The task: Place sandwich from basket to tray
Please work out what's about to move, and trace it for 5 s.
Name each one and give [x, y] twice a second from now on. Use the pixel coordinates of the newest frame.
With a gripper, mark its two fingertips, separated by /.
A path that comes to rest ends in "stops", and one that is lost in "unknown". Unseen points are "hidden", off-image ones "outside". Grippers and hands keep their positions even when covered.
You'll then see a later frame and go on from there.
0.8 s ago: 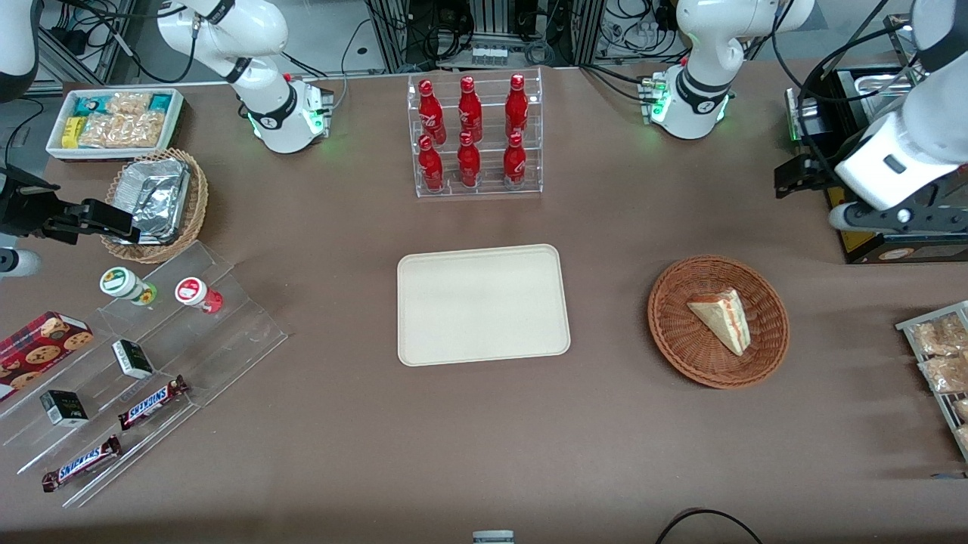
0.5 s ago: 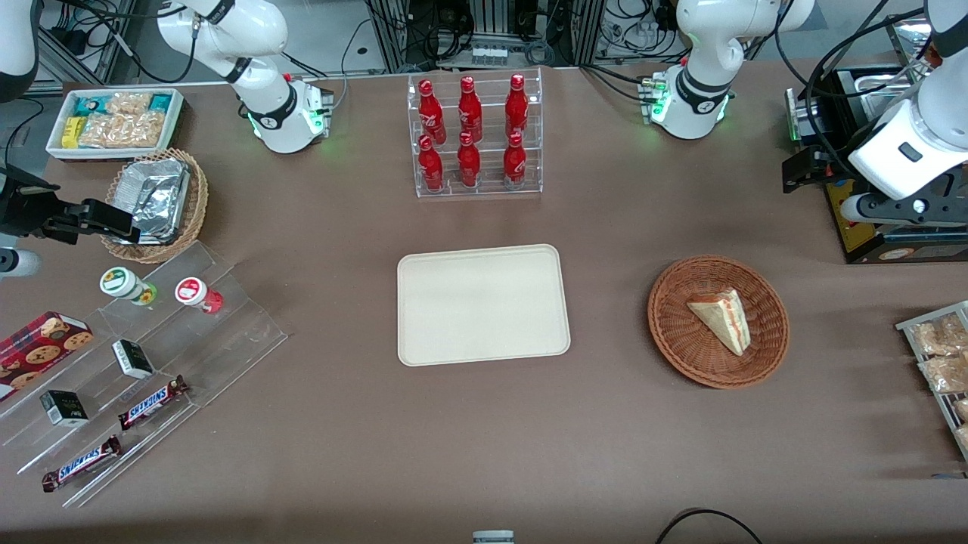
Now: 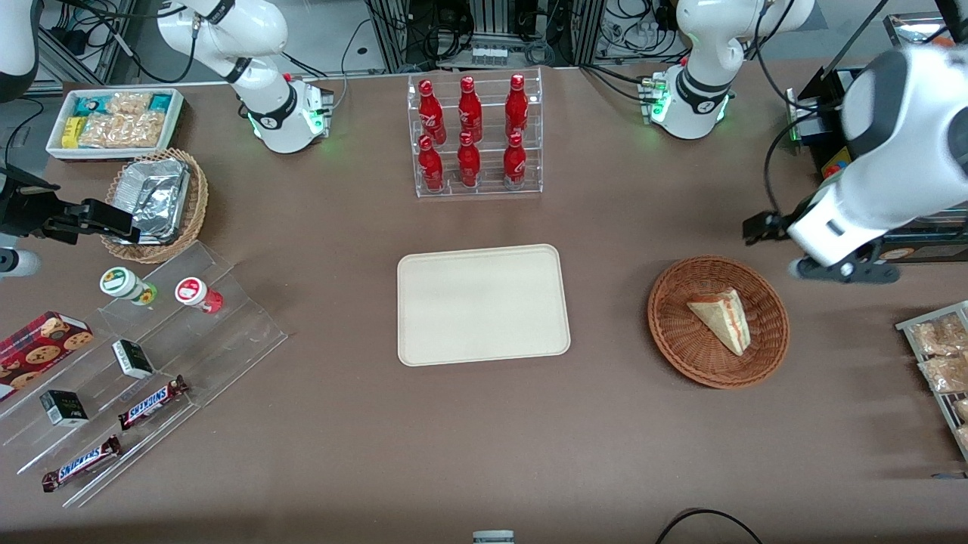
triangular sandwich: [723, 319] [723, 319] [723, 319] [723, 319] [723, 319] [722, 317] [686, 304] [614, 296] [541, 296] [490, 298] [488, 301]
gripper: [750, 240]/[805, 243] [723, 271]/[771, 273] [718, 297]/[759, 285] [718, 316]/[749, 291] [711, 320]/[740, 295] [715, 309]/[728, 297] [695, 289]/[701, 286] [615, 274]/[622, 272] [538, 267]/[545, 266] [486, 275]/[492, 274] [482, 285]/[489, 284]

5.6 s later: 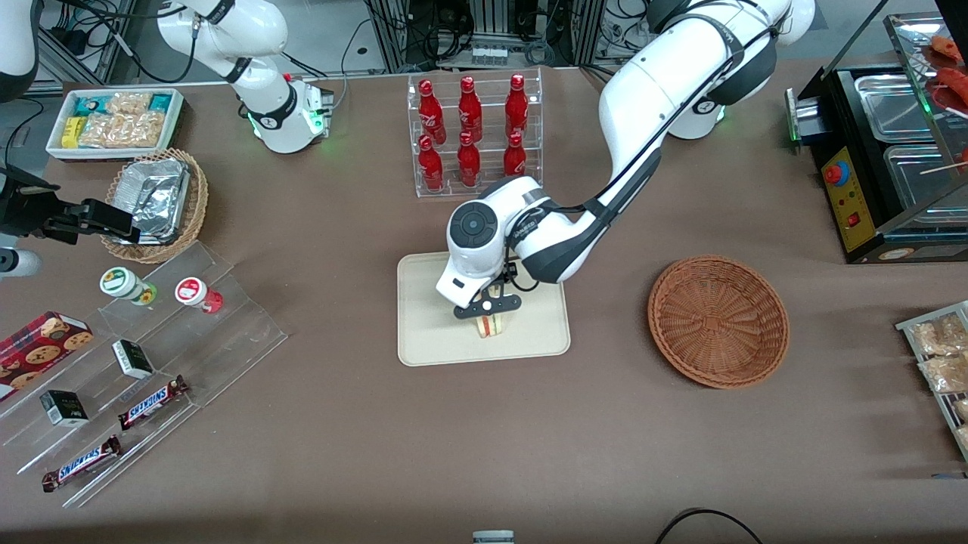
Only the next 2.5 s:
gripper: [473, 290]/[495, 286] [478, 297]/[521, 288] [541, 316]/[587, 306] [604, 311]/[654, 306] [676, 272]/[729, 270] [752, 223]/[811, 225]

